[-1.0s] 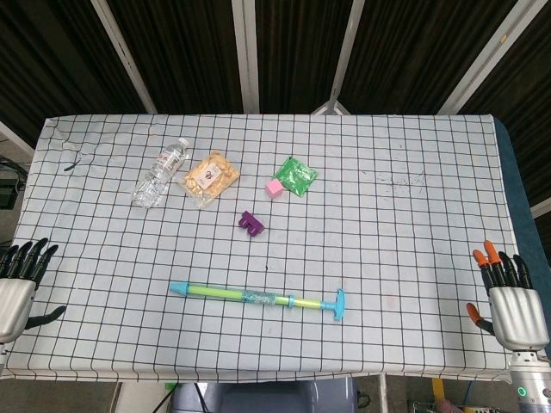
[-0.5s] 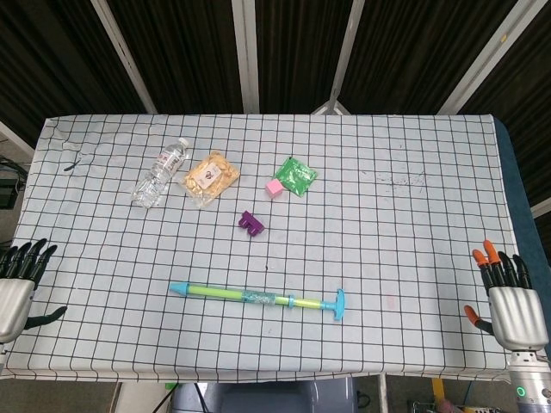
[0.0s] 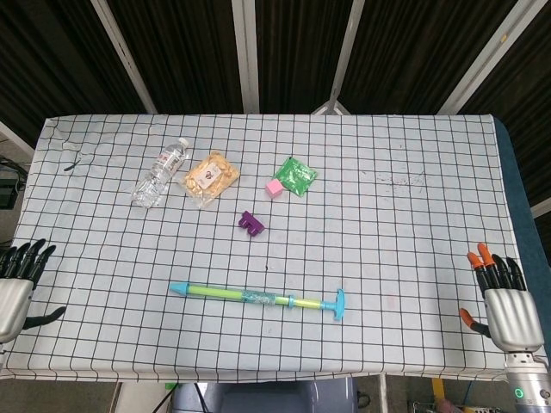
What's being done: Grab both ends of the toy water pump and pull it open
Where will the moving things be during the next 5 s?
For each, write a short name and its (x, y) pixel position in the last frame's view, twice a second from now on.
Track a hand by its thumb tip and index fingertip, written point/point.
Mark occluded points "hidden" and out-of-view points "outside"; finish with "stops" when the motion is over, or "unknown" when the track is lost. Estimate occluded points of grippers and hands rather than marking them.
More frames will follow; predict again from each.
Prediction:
blue and green toy water pump: (257, 298) (257, 298) (257, 298) (257, 298) (257, 297) (257, 297) (258, 294) (261, 291) stops
left robot hand: (65, 308)/(55, 246) (65, 309)/(54, 247) (65, 309)/(55, 247) (65, 309)/(54, 247) (65, 309)/(55, 247) (66, 308)/(55, 246) (69, 307)/(61, 247) (105, 293)/(104, 255) (149, 284)/(149, 256) (184, 297)/(184, 272) (193, 295)/(193, 274)
right robot hand: (461, 310)/(469, 254) (407, 308)/(405, 266) (345, 315)/(339, 284) (325, 314)/(322, 292) (323, 310)/(323, 295) (324, 310)/(324, 298) (326, 307)/(326, 295) (331, 301)/(331, 289) (331, 298)/(332, 287) stops

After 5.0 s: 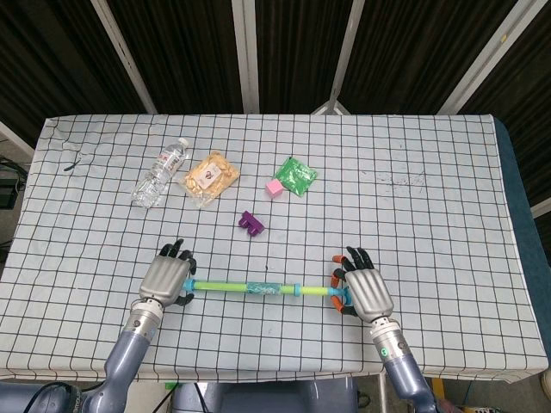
blue and green toy water pump: (263, 288) (267, 287) (270, 288) (269, 284) (266, 278) (260, 272) (256, 270) (255, 268) (258, 268) (259, 268) (262, 270)
left robot hand: (193, 295)/(193, 274) (199, 294)/(199, 276) (202, 292)/(202, 279) (198, 287)/(197, 274) (181, 281)/(180, 267) (159, 273)/(158, 259) (141, 269)/(140, 255) (136, 270)/(135, 256) stops
right robot hand: (333, 297)/(334, 286) (337, 297)/(337, 286) (340, 297)/(340, 286) (341, 293)/(342, 283) (350, 287)/(350, 276) (362, 284)/(363, 273) (372, 283)/(373, 272) (379, 281)/(381, 270) (385, 280)/(386, 270) (388, 279)/(389, 269) (391, 280)/(392, 266)

